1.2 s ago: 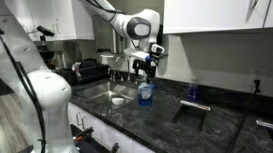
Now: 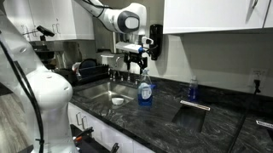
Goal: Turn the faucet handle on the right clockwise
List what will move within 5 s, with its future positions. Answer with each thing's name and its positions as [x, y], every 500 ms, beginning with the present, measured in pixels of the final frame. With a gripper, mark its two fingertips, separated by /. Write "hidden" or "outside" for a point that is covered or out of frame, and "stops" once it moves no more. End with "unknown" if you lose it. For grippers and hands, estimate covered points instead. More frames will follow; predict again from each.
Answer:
gripper: [142, 73]/[130, 70] [129, 72]/[120, 67] [127, 73]/[119, 68] [126, 74]/[121, 69] [129, 75]/[128, 69] [134, 77]/[136, 70] [135, 77]/[136, 70] [134, 76]/[137, 70] [133, 76]/[136, 70] [137, 77]/[140, 71] [139, 78]/[142, 72]

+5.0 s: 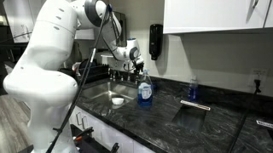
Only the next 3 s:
gripper: [139, 78]/[142, 72] [141, 80]/[144, 75] [142, 80]/[145, 75] [142, 82]/[145, 76] [141, 81]/[145, 77] stops

